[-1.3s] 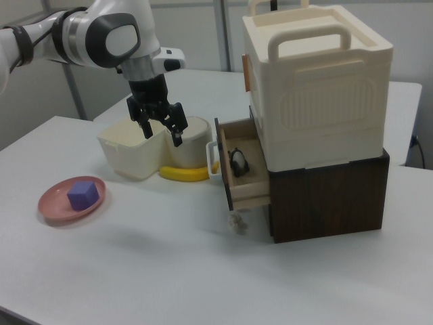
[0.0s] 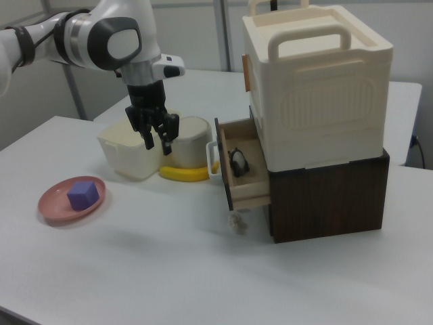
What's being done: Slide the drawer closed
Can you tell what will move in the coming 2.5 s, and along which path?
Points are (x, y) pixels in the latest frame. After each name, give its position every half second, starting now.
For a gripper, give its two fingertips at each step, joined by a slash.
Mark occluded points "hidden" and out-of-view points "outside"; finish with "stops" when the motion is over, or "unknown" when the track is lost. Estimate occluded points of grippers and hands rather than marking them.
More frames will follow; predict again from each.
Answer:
wooden drawer with white handle: (262, 161) (262, 161) (268, 160) (295, 156) stops
robot gripper: (150, 148)/(167, 154) (173, 163)/(182, 168) (199, 173)/(201, 178) (234, 165)/(238, 170) (187, 150)/(204, 156) (141, 135)/(171, 143)

